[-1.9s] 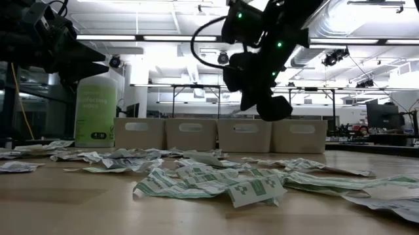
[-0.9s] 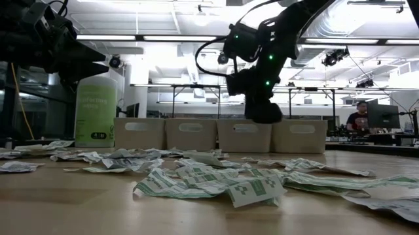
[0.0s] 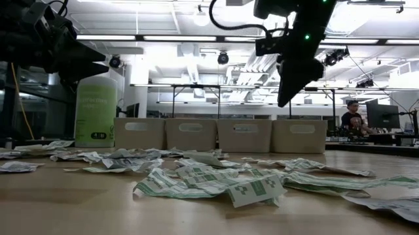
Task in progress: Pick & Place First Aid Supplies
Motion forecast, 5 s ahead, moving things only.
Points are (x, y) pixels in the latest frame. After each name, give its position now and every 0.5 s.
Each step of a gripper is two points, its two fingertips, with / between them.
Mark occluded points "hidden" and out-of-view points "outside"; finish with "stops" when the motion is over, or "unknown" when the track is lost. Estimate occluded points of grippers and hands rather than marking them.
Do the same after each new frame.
small green-white bandage packet: (268, 161) (268, 161) (268, 161) (268, 161) (268, 161) (269, 161) (271, 159) (275, 155) (295, 136) (299, 102) (295, 104)
robot's right gripper: (281, 106)/(280, 102) (264, 109)/(252, 105) (252, 132)/(238, 126) (250, 147)/(236, 142) (254, 156)/(238, 151) (262, 161)/(246, 157) (271, 176)/(258, 174) (268, 172)/(267, 171) (289, 129)/(289, 129) (294, 94)/(294, 94) (292, 99)/(292, 99)

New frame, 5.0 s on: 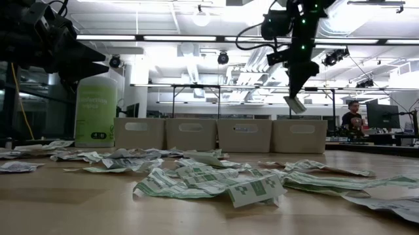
small green-white bandage packet: (295, 104) (298, 120) (299, 130) (299, 132) hidden hidden hidden hidden hidden hidden hidden
robot's right gripper: (292, 99)/(292, 99) (294, 114)/(294, 114) (298, 129)/(298, 129) (297, 129)/(297, 128) (287, 109)/(288, 108) (284, 86)/(286, 90) (284, 92)/(287, 98) (292, 121)/(300, 129) (308, 128)/(319, 137) (304, 128)/(317, 136) (300, 129)/(314, 139)

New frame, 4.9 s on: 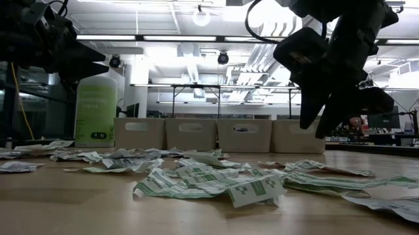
small green-white bandage packet: (291, 164) (291, 164) (291, 164) (291, 164) (293, 164) (300, 164) (280, 156) (282, 123) (285, 98) (287, 101) hidden
long green-striped bandage packet: (329, 168) (329, 168) (329, 168) (329, 168) (330, 168) (336, 169) stops
robot's right gripper: (303, 129)/(317, 137) (303, 129)/(317, 134) (306, 147)/(322, 147) (306, 156)/(323, 157) (314, 179)/(331, 178) (319, 179)/(320, 179) (300, 145)/(301, 145) (302, 92)/(302, 92) (291, 83)/(291, 83) (295, 89)/(295, 89) (298, 101)/(298, 101)

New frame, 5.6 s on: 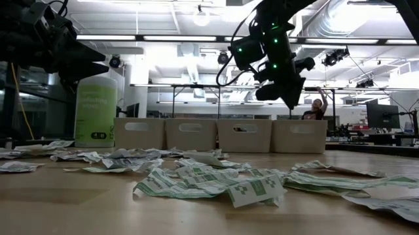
long green-striped bandage packet: (338, 169) (338, 169) (338, 169) (338, 169) (338, 169) (338, 169) (338, 170) (335, 162) (324, 148) (314, 134) (302, 120)
robot's right gripper: (295, 108)/(298, 105) (292, 95)/(300, 90) (253, 62)/(257, 64) (278, 86)/(277, 90) (313, 119)/(297, 121) (320, 143)/(299, 140) (318, 162)/(298, 158) (321, 174)/(303, 170) (314, 170)/(313, 170) (307, 125)/(307, 125) (295, 108)/(295, 108)

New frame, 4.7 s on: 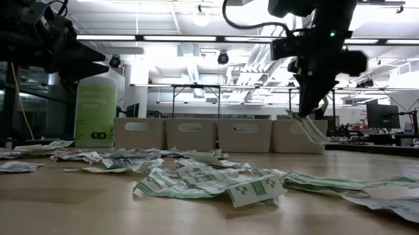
long green-striped bandage packet: (310, 128) (297, 115) (292, 116) (294, 129) (294, 131) hidden hidden hidden hidden hidden hidden
robot's right gripper: (303, 115)/(303, 115) (294, 105)/(294, 105) (290, 96)/(290, 96) (290, 119)/(290, 119) (290, 121)/(290, 121) (292, 128)/(292, 128) (292, 129)/(295, 128) (289, 109)/(294, 109) (285, 82)/(289, 86) (307, 80)/(308, 88) (365, 80)/(353, 94)

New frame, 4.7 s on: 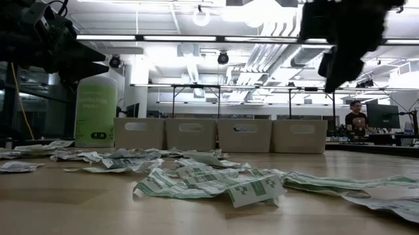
white printed wipe packet: hidden hidden hidden hidden hidden hidden hidden (394, 135) (329, 126) (277, 106) (252, 99)
crumpled white packet: (390, 206) (390, 206) (390, 206) (390, 206) (390, 206) (390, 206) (385, 206) (381, 206) stops
robot's right gripper: (332, 80)/(328, 91) (379, 100)/(362, 112) outside outside outside outside outside outside (320, 108)/(320, 108) (271, 85)/(271, 85) (255, 89)/(255, 89)

